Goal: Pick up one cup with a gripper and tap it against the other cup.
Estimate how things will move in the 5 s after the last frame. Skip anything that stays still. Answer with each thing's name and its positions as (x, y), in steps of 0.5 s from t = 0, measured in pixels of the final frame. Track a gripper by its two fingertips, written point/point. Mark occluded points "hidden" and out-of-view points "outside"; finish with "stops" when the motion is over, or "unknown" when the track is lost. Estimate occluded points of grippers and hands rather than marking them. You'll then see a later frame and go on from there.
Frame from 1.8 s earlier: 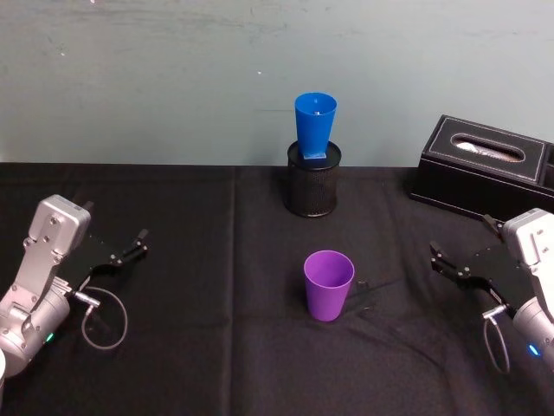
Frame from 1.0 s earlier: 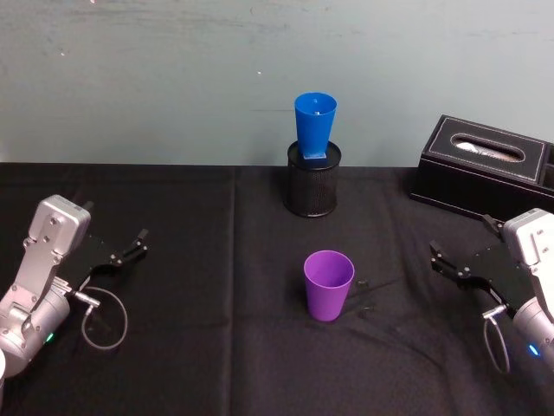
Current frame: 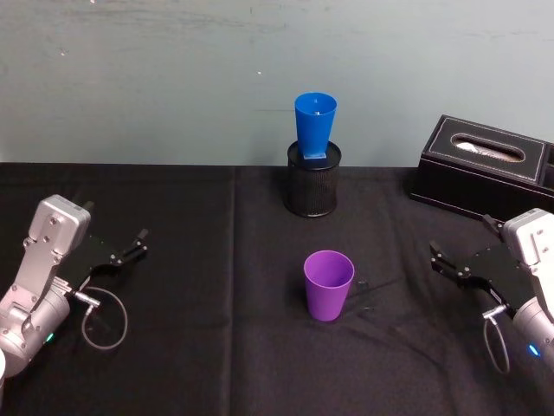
robot's right gripper: (434, 248)/(484, 222) (434, 248)/(484, 222) (439, 239)/(490, 213) (431, 248)/(478, 219) (386, 311)/(418, 269) (358, 320)/(386, 279) (340, 318)/(367, 276) (317, 308)/(345, 267) (307, 294)/(338, 257) (306, 287)/(338, 252) (302, 289)/(334, 254)

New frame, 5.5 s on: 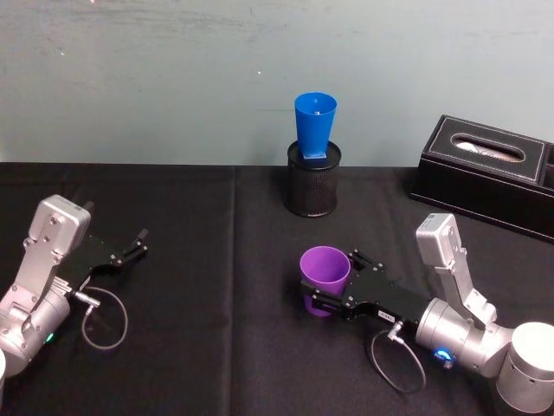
purple plastic cup: (325, 280) (324, 280) (328, 260) (332, 221) (332, 184) (332, 177) stops
robot's right gripper: (303, 287)/(331, 256) (305, 284)/(328, 259) (310, 269)/(334, 245) (314, 216)/(339, 193) (313, 181)/(338, 158) (312, 177)/(337, 153) stops

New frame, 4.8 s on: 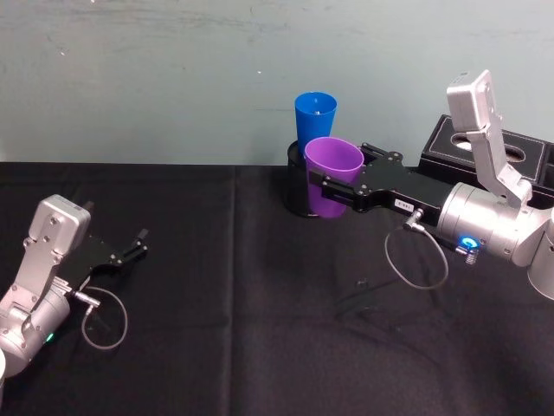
purple plastic cup: (332, 176) (332, 176) (332, 176) (332, 176) (332, 176) (340, 166) (360, 140) (349, 129) (336, 123) (330, 118) (326, 113)
robot's right gripper: (312, 177)/(337, 153) (312, 177)/(337, 153) (312, 177)/(337, 153) (312, 176)/(337, 153) (312, 177)/(337, 153) (312, 177)/(337, 153) (344, 133)/(373, 113) (325, 126)/(352, 107) (319, 113)/(345, 95) (311, 114)/(335, 97) (307, 107)/(331, 90)

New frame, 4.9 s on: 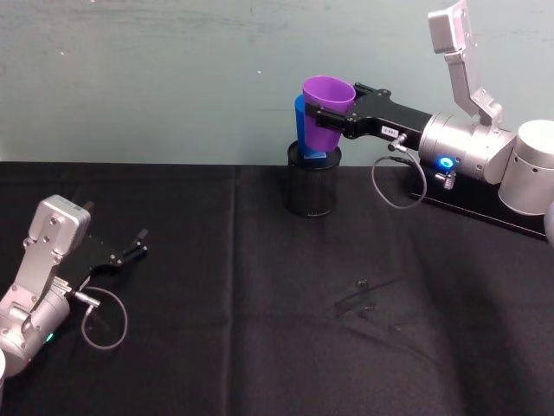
purple plastic cup: (326, 113) (324, 113) (323, 107) (323, 103) (324, 100) (326, 99) (327, 96) (325, 98) (319, 109) (312, 126) (311, 147)
robot's right gripper: (308, 108)/(331, 91) (306, 108)/(329, 91) (306, 103)/(329, 86) (303, 100)/(327, 83) (307, 97)/(332, 82) (307, 94)/(333, 80) (308, 92)/(334, 78) (306, 95)/(331, 80) (300, 105)/(325, 89) (291, 123)/(318, 105) (288, 147)/(317, 126)

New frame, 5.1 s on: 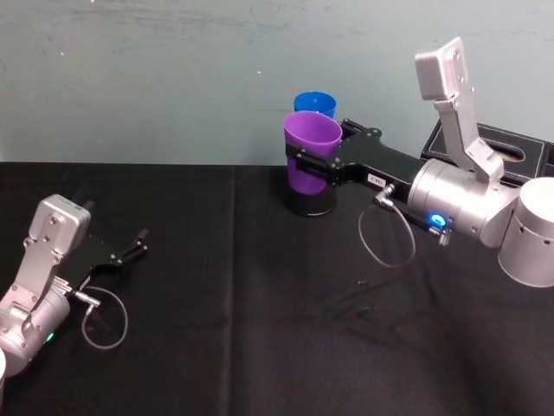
purple plastic cup: (311, 152) (319, 168) (328, 184) (328, 183) (327, 183) (327, 183) (327, 184) (325, 188) (324, 191) (322, 214) (320, 251)
robot's right gripper: (289, 151)/(318, 129) (300, 168)/(332, 147) (306, 181)/(337, 162) (305, 181)/(336, 161) (304, 181)/(336, 161) (304, 181)/(336, 161) (304, 181)/(336, 161) (304, 181)/(336, 161) (302, 187)/(333, 166) (301, 215)/(330, 195) (300, 252)/(328, 234)

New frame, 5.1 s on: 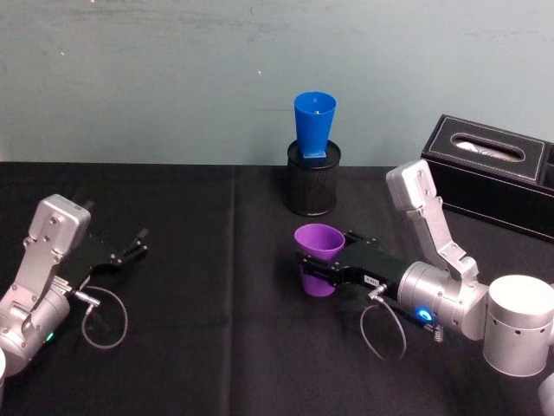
purple plastic cup: (319, 259) (317, 267) (313, 267) (312, 268) (313, 269) (314, 270) stops
robot's right gripper: (299, 258)/(326, 239) (297, 266)/(323, 246) (293, 266)/(320, 245) (292, 267)/(319, 246) (290, 270)/(321, 246) (288, 273)/(324, 244) (289, 266)/(326, 236) (292, 237)/(331, 205) (335, 214)/(383, 189) (362, 224)/(411, 205) (361, 225)/(410, 205)

